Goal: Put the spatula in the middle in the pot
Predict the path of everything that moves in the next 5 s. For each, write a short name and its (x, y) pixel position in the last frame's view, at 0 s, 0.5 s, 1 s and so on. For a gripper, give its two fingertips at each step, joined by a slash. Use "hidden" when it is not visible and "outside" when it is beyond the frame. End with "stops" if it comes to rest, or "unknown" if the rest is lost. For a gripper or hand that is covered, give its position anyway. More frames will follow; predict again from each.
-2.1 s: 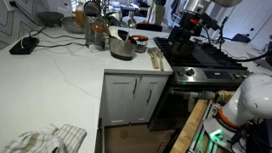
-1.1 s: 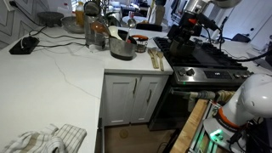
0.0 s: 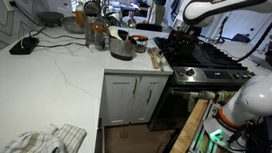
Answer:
wooden spatula: (156, 57) (156, 57) (156, 57) (156, 57) (156, 57) (156, 58) (155, 58) (155, 58) (157, 53) (163, 47) (173, 40)
gripper: (171, 56)/(160, 55) (168, 60)/(158, 58) (165, 62)/(155, 61) (163, 63)/(154, 62) (161, 64)/(154, 63) (159, 64)/(153, 62) (157, 63)/(154, 62) (157, 63)/(154, 63) (161, 58)/(158, 57) (167, 53)/(164, 52) (177, 44)/(173, 43)

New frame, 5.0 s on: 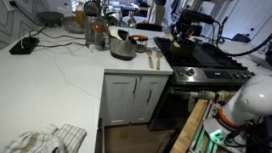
wooden spatula: (173, 40) (179, 35) (182, 35) (181, 37) (180, 38) (178, 38) (178, 39) (178, 39) (179, 40) (181, 40) (183, 41)
gripper: (177, 44)/(173, 43) (184, 38)/(180, 37) (184, 39)/(180, 37) (183, 40)/(180, 38) (181, 40)/(178, 37) (179, 40)/(176, 37) (178, 42)/(175, 39) (178, 43)/(175, 40) (178, 41)/(176, 38) (183, 36)/(181, 33) (184, 37)/(182, 34)

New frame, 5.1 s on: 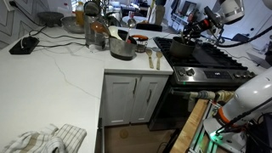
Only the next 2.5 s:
gripper: (183, 38)/(181, 35) (181, 43)/(179, 40) (184, 42)/(179, 34) (193, 39)/(184, 29) (198, 38)/(185, 31) (203, 35)/(188, 31)

